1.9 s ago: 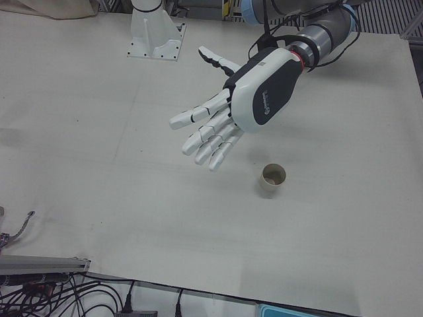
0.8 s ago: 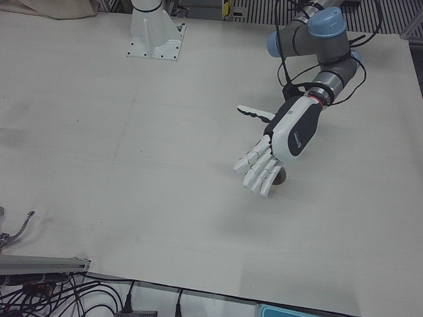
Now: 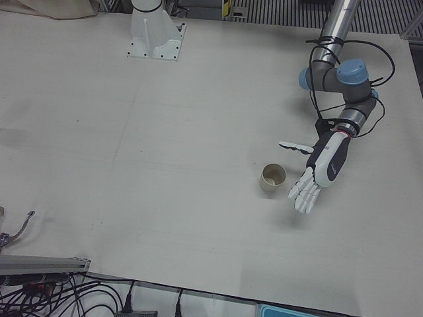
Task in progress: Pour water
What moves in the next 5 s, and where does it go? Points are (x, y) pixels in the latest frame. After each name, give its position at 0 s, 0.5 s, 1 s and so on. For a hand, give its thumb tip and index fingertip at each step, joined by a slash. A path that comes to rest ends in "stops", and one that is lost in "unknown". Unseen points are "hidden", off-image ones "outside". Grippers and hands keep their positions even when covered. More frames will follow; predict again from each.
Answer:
beige cup: (272, 178) (272, 178) (272, 177) (272, 177) (271, 177) (270, 177) (269, 176) (265, 168) (257, 154) (249, 140) (234, 131)
white five-fingered robot hand: (280, 143)/(290, 196) (275, 142)/(279, 196) (270, 145)/(272, 199) (265, 150)/(266, 202) (261, 155)/(260, 204) (260, 155)/(257, 198) (260, 159)/(257, 188) (257, 154)/(254, 175) (251, 139)/(245, 159) (244, 124)/(236, 144) (231, 114)/(220, 133)

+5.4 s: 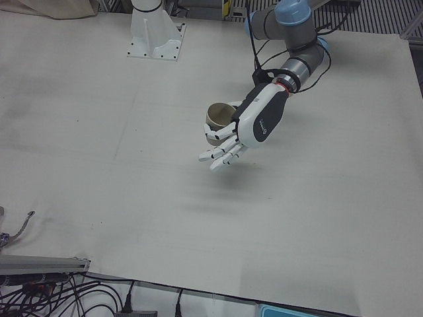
white five-fingered robot hand: (219, 106)/(206, 125) (218, 107)/(206, 127) (218, 108)/(206, 128) (218, 107)/(206, 126) (218, 106)/(206, 126) (218, 106)/(206, 126) (221, 109)/(208, 129) (223, 112)/(210, 132) stops

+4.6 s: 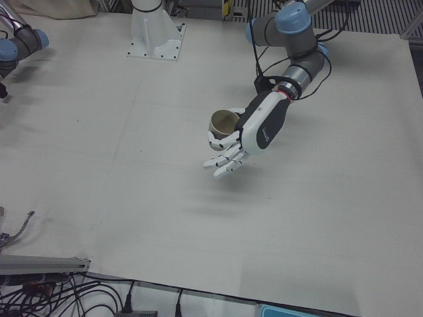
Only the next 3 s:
beige cup: (223, 130) (223, 130) (223, 131) (222, 130) (210, 126) (198, 122) (188, 119)
white five-fingered robot hand: (221, 112)/(210, 133) (221, 113)/(210, 133) (221, 113)/(210, 133) (220, 113)/(208, 133) (208, 109)/(194, 128) (197, 104)/(180, 122) (187, 101)/(169, 118)

